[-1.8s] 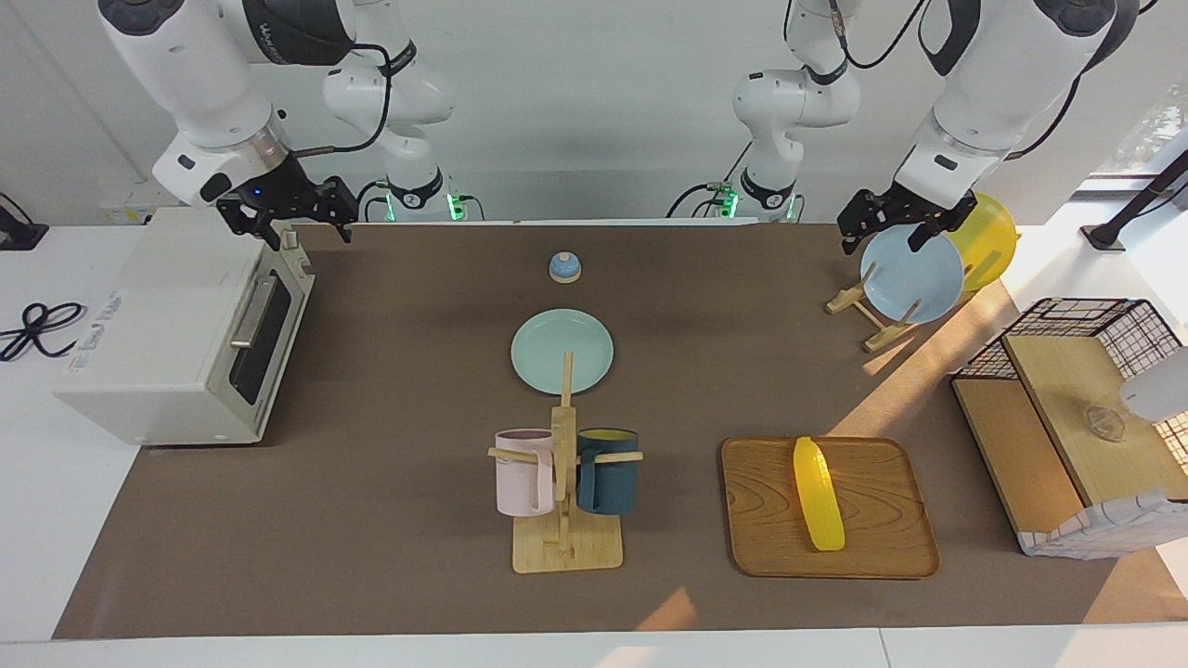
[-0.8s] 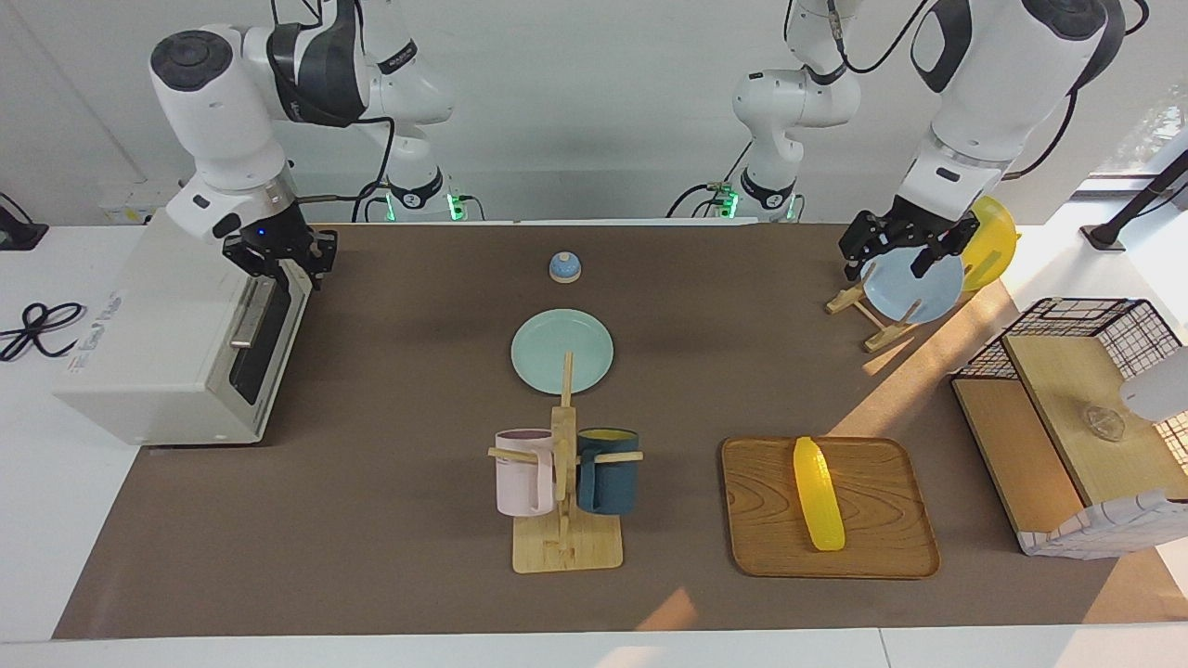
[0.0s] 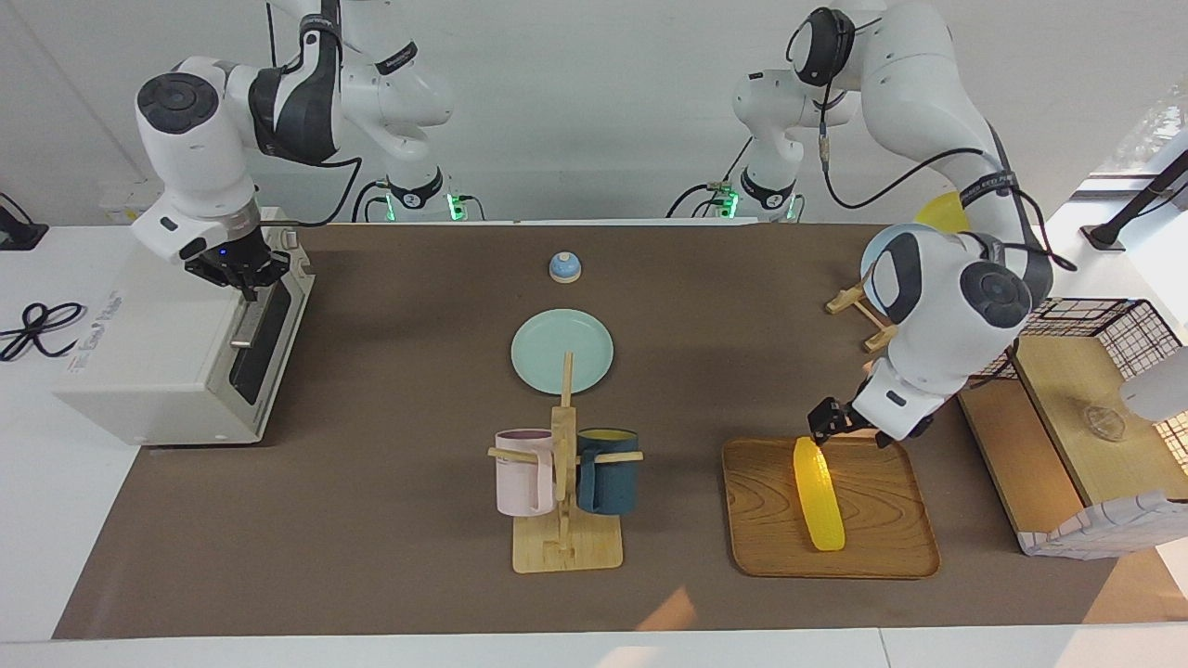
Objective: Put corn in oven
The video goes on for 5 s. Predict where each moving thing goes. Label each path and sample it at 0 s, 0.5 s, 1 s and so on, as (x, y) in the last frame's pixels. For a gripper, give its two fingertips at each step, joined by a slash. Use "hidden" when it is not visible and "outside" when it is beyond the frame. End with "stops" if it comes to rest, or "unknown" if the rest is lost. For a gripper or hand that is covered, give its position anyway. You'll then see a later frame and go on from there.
yellow corn cob: (817, 494) (817, 494) (817, 494) (812, 492) (728, 427) (636, 358) (587, 354) (561, 352) stops
oven door with glass window: (265, 340) (267, 340) (297, 358) (315, 365) stops
robot's left gripper: (823, 441)/(880, 443) (805, 494)/(860, 497) (798, 499)/(852, 503) (797, 501)/(829, 504) (758, 427)/(791, 428) (608, 353)/(640, 354) (540, 351)/(569, 353) (543, 358)/(571, 360) (543, 357)/(591, 361) (685, 352)/(741, 353) (825, 326)/(885, 324)
robot's right gripper: (250, 297)/(251, 297) (253, 309)/(254, 309) (346, 338)/(346, 338) (373, 360)/(373, 360) (379, 363)/(379, 363) (389, 351)/(389, 351) (325, 282)/(325, 282) (306, 256)/(320, 256) (296, 265)/(355, 264) (393, 283)/(453, 280) (553, 315)/(605, 316)

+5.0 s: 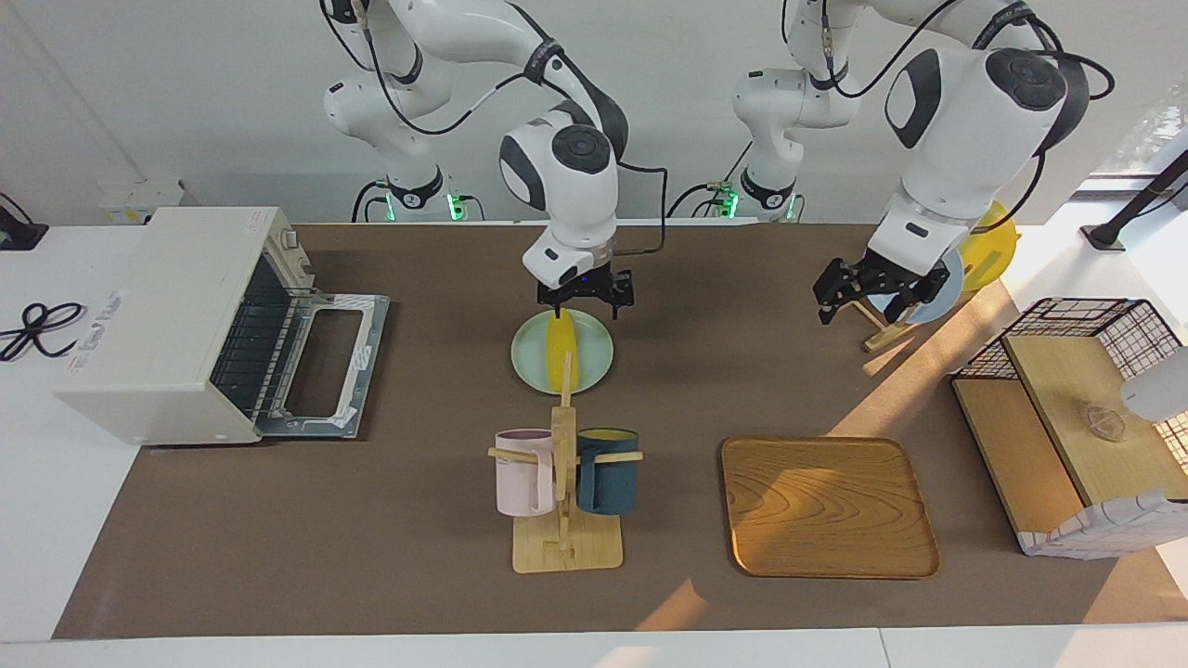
yellow corn cob: (561, 351) (561, 351) (561, 346) (512, 331) (383, 336) (274, 354) (242, 360) (257, 356) stops
pale green plate: (562, 351) (562, 351) (561, 346) (522, 337) (394, 338) (286, 353) (254, 357) stops
robot's left gripper: (829, 320)/(889, 318) (831, 266)/(891, 262) stops
robot's right gripper: (560, 316)/(612, 318) (598, 335)/(629, 337) (603, 341)/(617, 341) (577, 330)/(578, 330) (452, 326)/(453, 326) (322, 336)/(324, 336) (303, 345)/(305, 345) (299, 346)/(316, 346) (361, 362)/(362, 362) (383, 376)/(384, 376) (377, 377)/(377, 377)

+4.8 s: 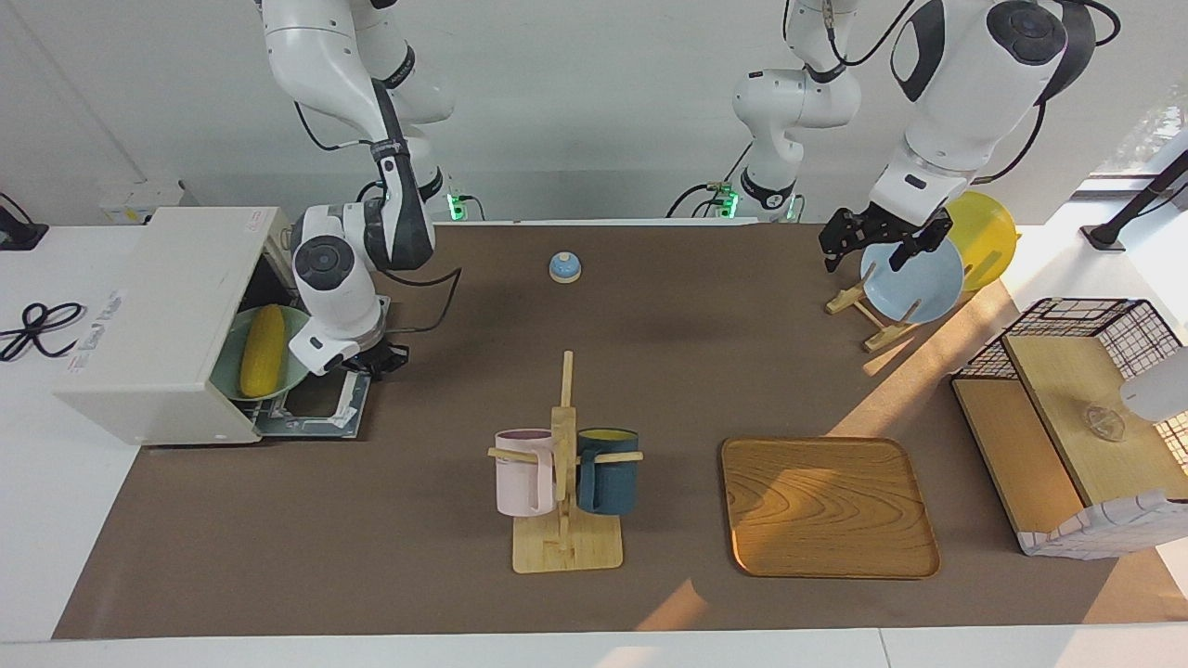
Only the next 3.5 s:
oven door with glass window: (325, 366) (304, 356) (284, 347) (265, 340) stops
robot's right gripper: (377, 377)/(378, 377) (365, 362)/(365, 362) (270, 312)/(270, 312) (259, 262)/(279, 259) (248, 255)/(316, 249) (261, 255)/(330, 249) stops

